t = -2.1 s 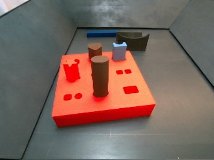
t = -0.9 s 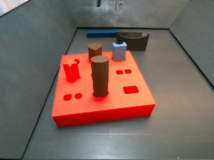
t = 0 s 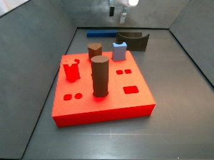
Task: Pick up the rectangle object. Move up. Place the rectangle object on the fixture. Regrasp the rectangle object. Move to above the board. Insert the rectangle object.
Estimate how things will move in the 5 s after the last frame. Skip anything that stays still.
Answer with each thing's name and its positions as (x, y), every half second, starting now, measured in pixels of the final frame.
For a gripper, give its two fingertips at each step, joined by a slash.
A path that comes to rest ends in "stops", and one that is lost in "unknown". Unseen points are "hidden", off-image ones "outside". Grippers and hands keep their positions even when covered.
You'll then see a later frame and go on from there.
dark blue rectangular block: (102, 33) (102, 33) (102, 33) (102, 33) (102, 34) (101, 33) (101, 30) (101, 21) (101, 9) (104, 1) (112, 3)
gripper: (122, 23)/(112, 17) (111, 28)/(105, 22) (109, 36)/(104, 30) (108, 39)/(104, 33) (107, 37)/(105, 34) (106, 37)/(105, 34) (106, 34)/(105, 31) (106, 25)/(105, 22) (107, 12)/(105, 9) outside (118, 4)/(112, 2)

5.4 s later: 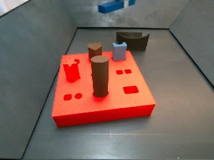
dark blue rectangular block: (118, 5) (128, 4) (137, 2) (138, 0) (136, 1) (136, 17) (134, 32) (133, 35) stops
gripper: (127, 8)/(118, 7) (136, 10)/(125, 10) (143, 5)/(133, 6) (142, 4)/(132, 5) (142, 5)/(132, 5) (139, 23)/(130, 22) (138, 39)/(129, 38) (145, 32)/(125, 31) (149, 16)/(127, 14) (156, 2)/outside outside

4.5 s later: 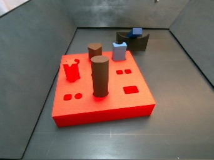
dark blue rectangular block: (133, 35) (133, 35) (133, 35) (133, 35) (133, 35) (133, 35) (133, 35) (133, 35) (133, 35) (133, 35) (132, 28)
gripper: (156, 2)/outside outside outside outside outside outside outside outside (148, 17)/(125, 18) (146, 31)/(125, 31) (139, 31)/(130, 31)

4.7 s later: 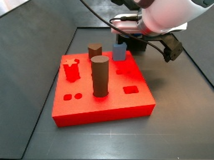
dark blue rectangular block: (133, 35) (132, 24) (131, 12) (129, 0) hidden hidden (109, 0) (103, 2) (104, 6) (105, 10) (110, 13)
gripper: (141, 35)/(129, 35) (139, 25)/(129, 25) (139, 8)/(128, 8) outside outside outside outside outside outside outside outside

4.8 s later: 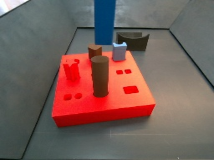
dark blue rectangular block: (105, 13) (117, 15) (129, 16) (134, 23) (138, 25) (142, 32) (144, 45) (142, 57) (138, 62) (138, 65) (138, 68)
gripper: outside outside outside outside outside (157, 5)/(136, 5) (157, 37)/(137, 39) (152, 48)/(133, 49) (148, 54)/(130, 56) (148, 53)/(130, 55) (150, 57)/(133, 59)

